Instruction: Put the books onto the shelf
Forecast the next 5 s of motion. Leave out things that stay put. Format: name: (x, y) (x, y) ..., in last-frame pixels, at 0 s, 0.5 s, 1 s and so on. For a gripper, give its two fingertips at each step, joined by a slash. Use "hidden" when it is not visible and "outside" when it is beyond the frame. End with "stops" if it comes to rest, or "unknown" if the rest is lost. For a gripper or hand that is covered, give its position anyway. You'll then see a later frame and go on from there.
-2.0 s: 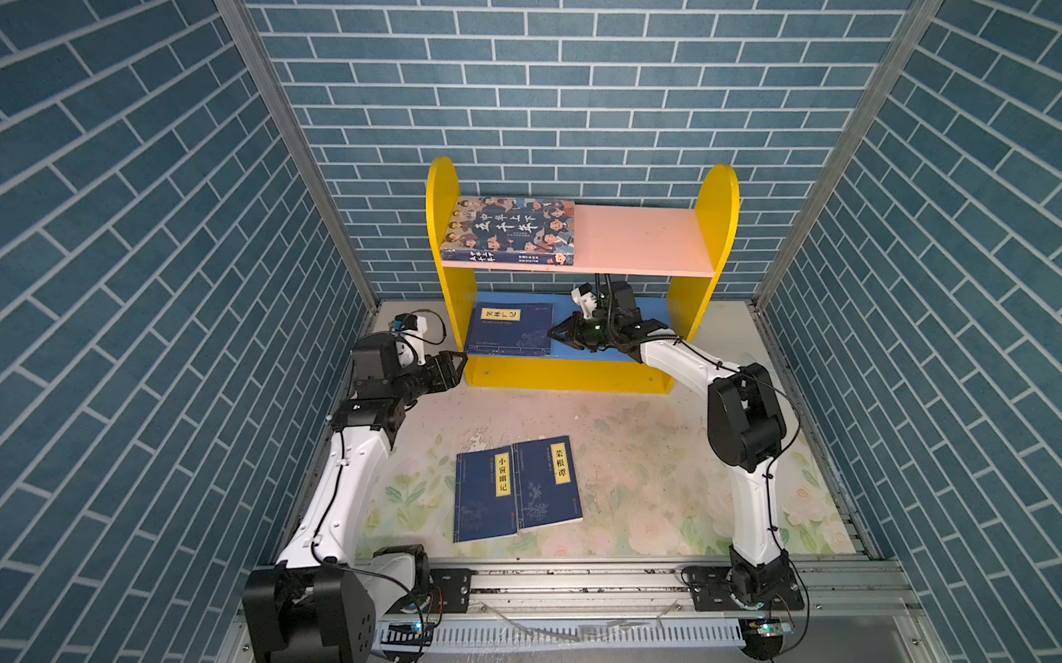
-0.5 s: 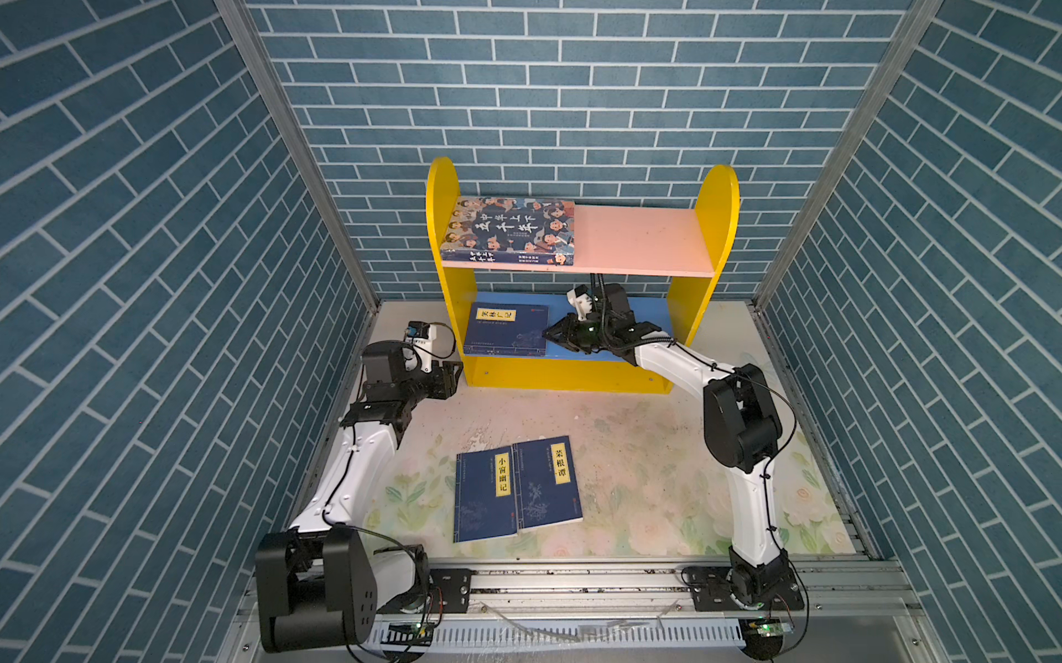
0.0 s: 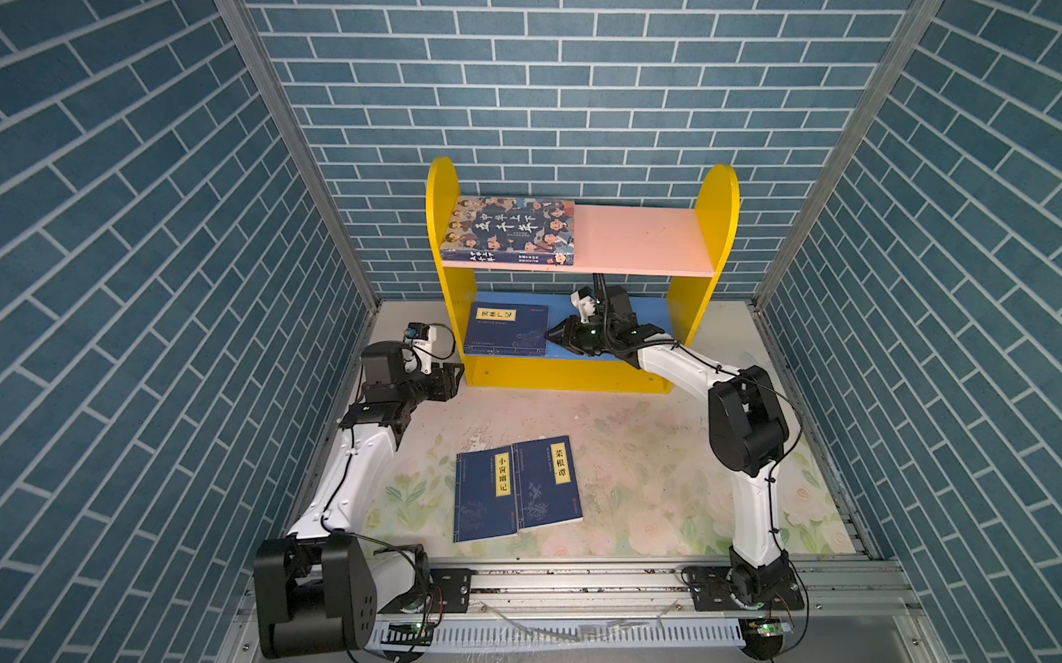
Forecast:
robot's left gripper: (441, 364)/(463, 366) (441, 365)/(464, 367) (443, 366)/(465, 368) (443, 366)/(465, 368) (443, 366)/(465, 368) (443, 368)/(465, 369) (452, 375)/(473, 378) (481, 389)/(496, 395) (508, 399)/(523, 407) (478, 382)/(506, 392) (475, 389)/(500, 394)
robot's right gripper: (544, 336)/(550, 339) (547, 338)/(551, 340) (545, 338)/(547, 339) (543, 339)/(545, 340) (542, 337)/(544, 338) (543, 337)/(547, 340) (566, 361)/(573, 364) (593, 433)/(603, 433) (612, 470)/(629, 471) (605, 459)/(627, 461) (585, 464)/(604, 463)

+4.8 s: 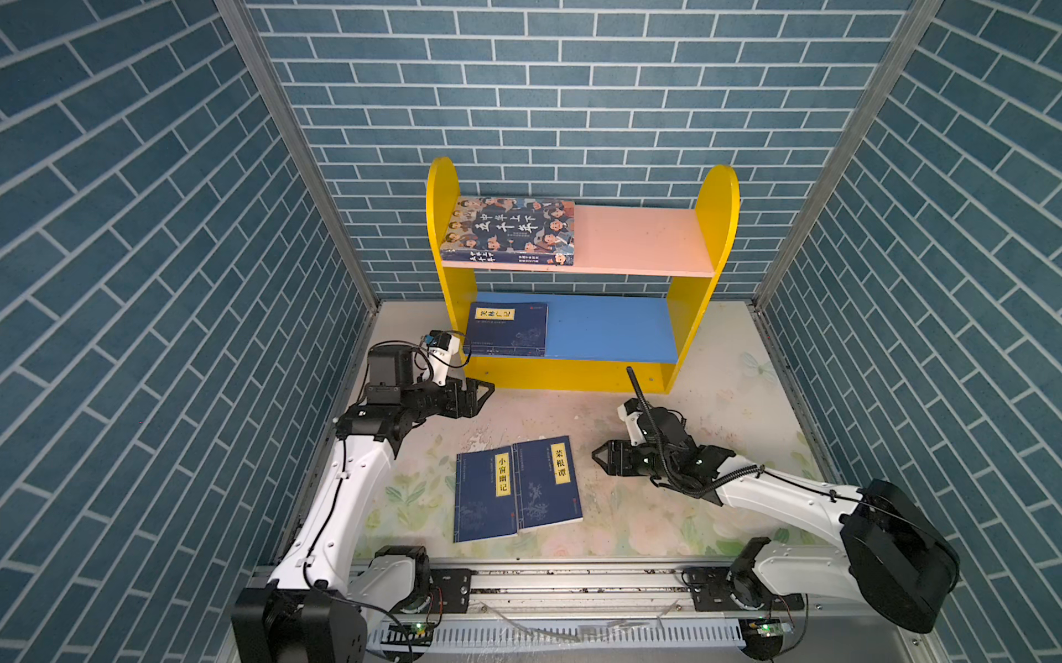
blue book with three-character label: (546, 482) (546, 482) (546, 482) (546, 482) (544, 481) (543, 481) (559, 464) (569, 462) stops
robot's left gripper: (465, 381)/(494, 387) (466, 388)/(489, 388) (472, 398)/(493, 396) (479, 397)/(498, 397) (482, 397)/(501, 398) (486, 398)/(505, 399) (497, 406)/(517, 408) (522, 420)/(542, 425) (530, 443)/(554, 445) (532, 456)/(557, 458) (538, 466)/(562, 469)
robot's right gripper: (593, 456)/(614, 456) (584, 471)/(602, 470) (581, 479)/(598, 479) (569, 483)/(585, 482) (566, 484)/(574, 484) (570, 481)/(571, 481) (585, 469)/(587, 469) (596, 464)/(610, 464) (597, 474)/(613, 476) stops

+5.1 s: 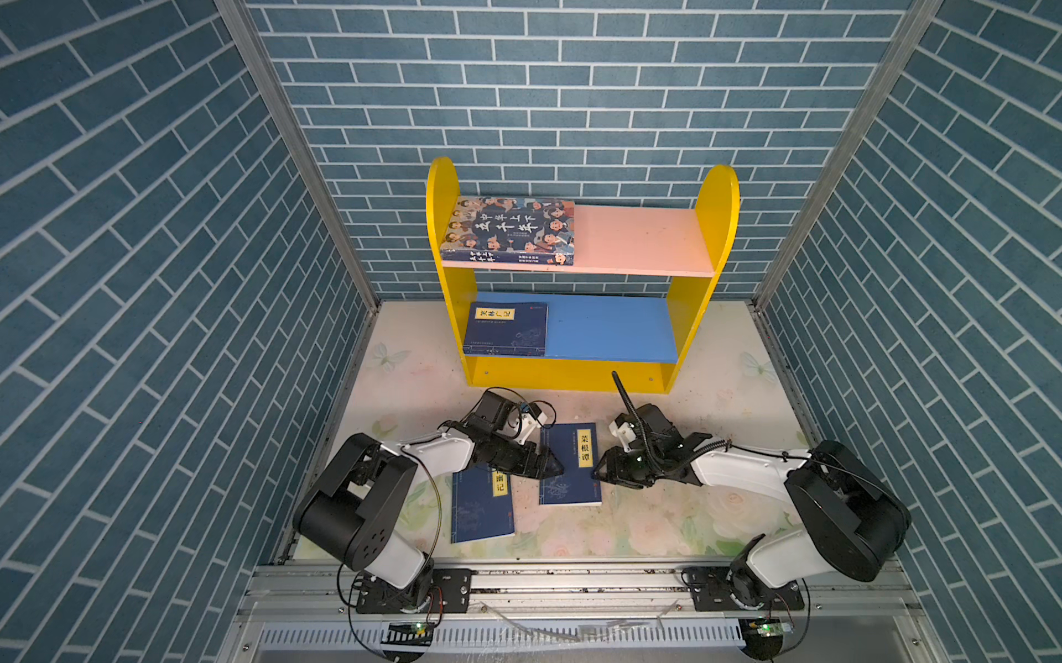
blue book with three-character label: (569, 462) (574, 461) (573, 461) (574, 459) (572, 455) (565, 447) (561, 444) (559, 440) (559, 424) (558, 401) (538, 373)
robot's left gripper: (540, 467)/(563, 471) (547, 466)/(569, 470) (545, 467)/(568, 474) (528, 443)/(551, 450) (524, 442)/(543, 443) (541, 443)/(551, 442) (548, 437)/(549, 436) (547, 428)/(549, 428) (548, 413)/(549, 414) (544, 390)/(546, 390) (524, 366)/(525, 365)
robot's right gripper: (593, 475)/(607, 479) (585, 471)/(597, 476) (592, 475)/(594, 476) (594, 469)/(596, 470) (593, 464)/(595, 464) (587, 457)/(589, 458) (582, 458)/(584, 458) (591, 441)/(601, 445) (605, 433)/(617, 437) (610, 423)/(615, 430) (579, 416)/(582, 424)

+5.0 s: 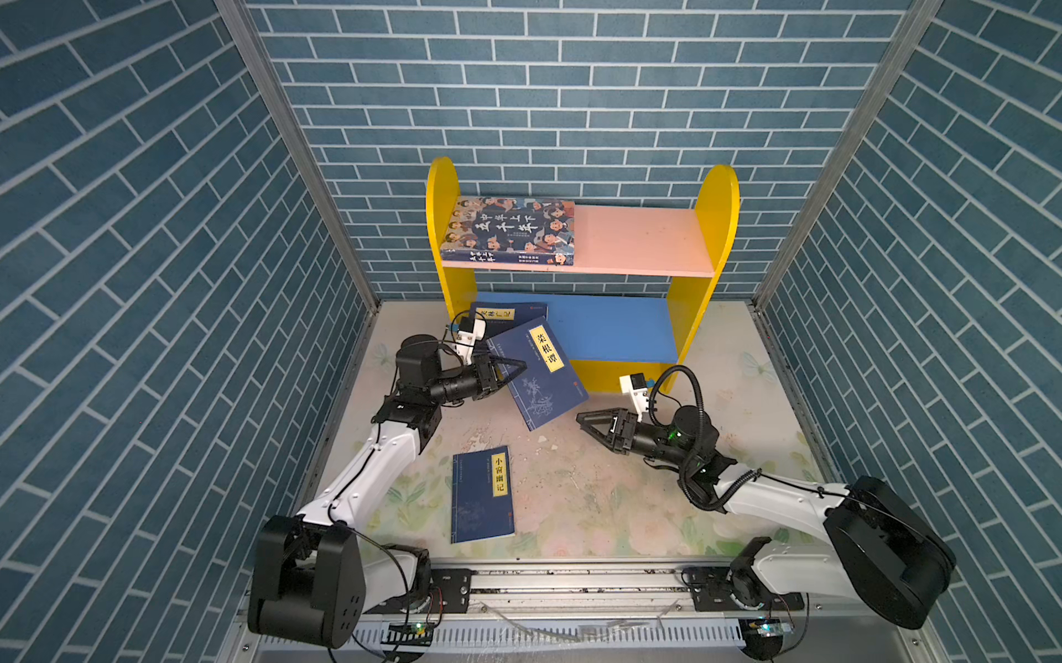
blue book with three-character label: (538, 373) (537, 370) (534, 371) (536, 376) (563, 396) (568, 422) (568, 430) (565, 418) (559, 398) (557, 391) (555, 390)
robot's left gripper: (524, 366)/(525, 365) (523, 365)/(524, 364) (522, 367)/(523, 366) (513, 383)/(523, 377) (503, 387)/(516, 392) (521, 407)/(522, 411) (541, 419)/(541, 419) (542, 413)/(542, 413) (535, 388)/(535, 388) (534, 388)/(534, 388) (521, 390)/(527, 388)
robot's right gripper: (579, 416)/(582, 424) (565, 393)/(563, 400) (560, 386)/(559, 389) (562, 388)/(562, 389) (593, 404)/(592, 404) (602, 426)/(602, 426) (598, 430)/(598, 430) (596, 425)/(596, 425) (595, 417)/(594, 418) (589, 408)/(588, 409) (586, 403)/(586, 404)

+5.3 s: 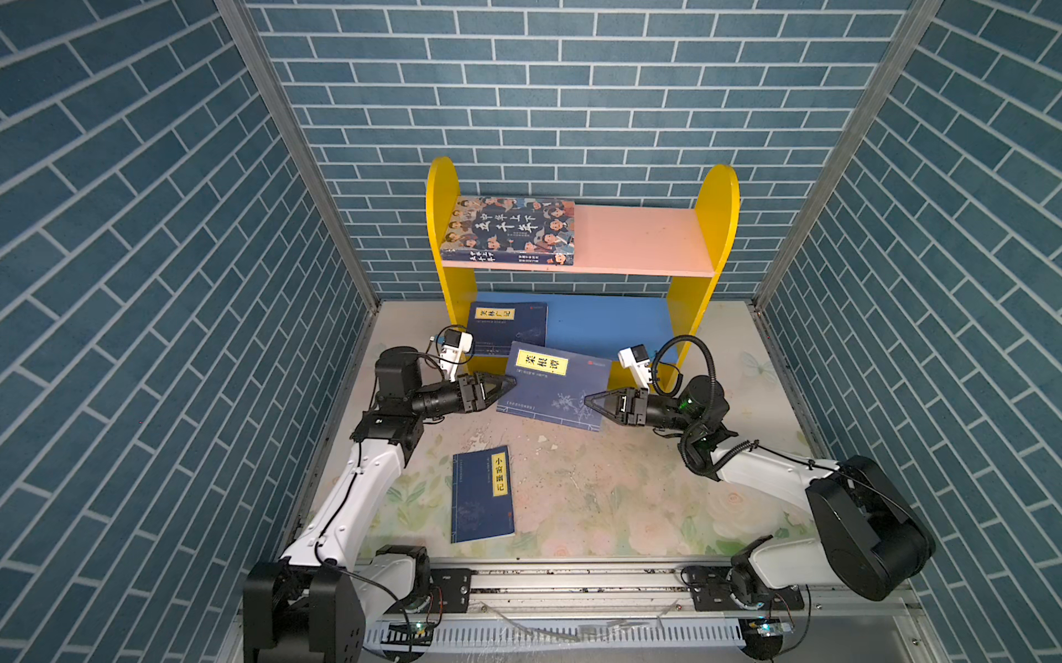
blue book with three-character label: (554, 386) (558, 390) (559, 381) (547, 349) (537, 330) (530, 324) stops
robot's left gripper: (503, 383)/(514, 382) (490, 383)/(506, 385) (480, 379)/(497, 385) stops
robot's right gripper: (585, 400)/(585, 401) (589, 401)/(589, 401) (590, 392)/(590, 392) (572, 361)/(573, 362) (561, 337)/(561, 338) (552, 327)/(553, 328) stops

